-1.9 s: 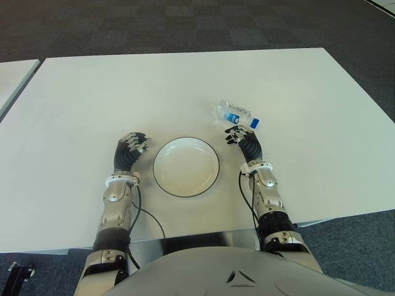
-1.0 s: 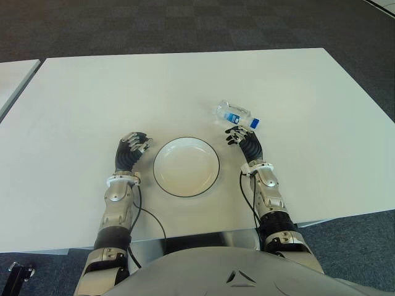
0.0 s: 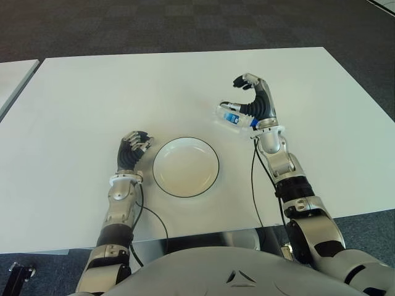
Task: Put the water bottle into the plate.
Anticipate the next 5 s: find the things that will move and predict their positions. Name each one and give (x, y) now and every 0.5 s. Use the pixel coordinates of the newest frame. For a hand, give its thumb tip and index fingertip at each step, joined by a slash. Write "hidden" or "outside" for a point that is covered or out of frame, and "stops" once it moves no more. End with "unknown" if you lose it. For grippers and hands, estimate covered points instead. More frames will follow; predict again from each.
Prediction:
right robot hand: (220, 104)/(234, 83) (220, 90)/(234, 52) (216, 81)/(228, 56) (216, 92)/(227, 76) (220, 101)/(230, 88) (224, 107)/(236, 96) (227, 112)/(242, 99) (226, 122)/(242, 108) (225, 123)/(242, 109) (225, 125)/(240, 109) (230, 129)/(243, 110)

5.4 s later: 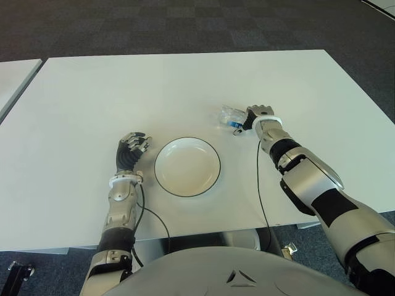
clear water bottle with blue cap: (239, 118) (239, 118) (242, 115) (247, 110) (258, 102) (266, 91) (263, 76) (244, 70) (221, 86) (198, 116) (185, 150)
right robot hand: (234, 133)/(247, 111) (235, 133)/(248, 110) (235, 128)/(251, 112) (238, 119)/(255, 112) (247, 106)/(258, 111) (255, 94)/(259, 105) (251, 82)/(256, 93) (234, 90)/(248, 79) (216, 110)/(229, 83) (200, 137)/(203, 100) (194, 165)/(187, 132)

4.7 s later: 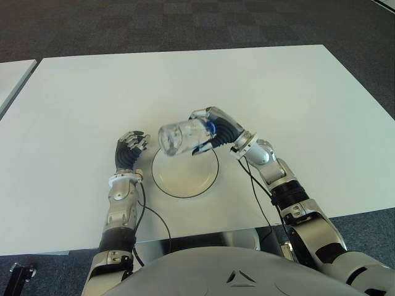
clear water bottle with blue cap: (186, 136) (184, 159) (185, 171) (185, 173) (183, 176) (185, 171) (186, 166) (188, 161) (188, 157) stops
right robot hand: (193, 154)/(189, 119) (195, 173)/(185, 140) (197, 183)/(185, 151) (199, 184)/(185, 152) (197, 186)/(179, 157) (192, 182)/(175, 152) (187, 178)/(171, 147) (183, 175)/(167, 144) (182, 176)/(166, 144) (185, 167)/(170, 131) (193, 155)/(179, 115)

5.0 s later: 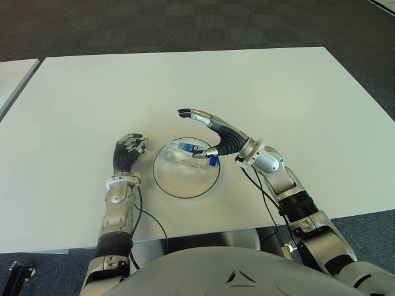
right robot hand: (193, 155)/(179, 115) (205, 139)/(200, 93) (214, 134)/(219, 95) (222, 132)/(238, 102) (221, 133)/(238, 105) (224, 134)/(240, 108) (229, 135)/(244, 113) (234, 130)/(247, 115) (235, 128)/(245, 115) (235, 128)/(243, 116) (235, 128)/(242, 117)

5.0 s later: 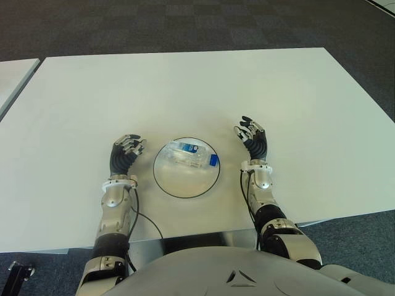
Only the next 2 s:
right robot hand: (235, 128)/(242, 117) (230, 133)/(235, 121) (231, 133)/(235, 123) (229, 134)/(231, 125) (229, 134)/(231, 126)

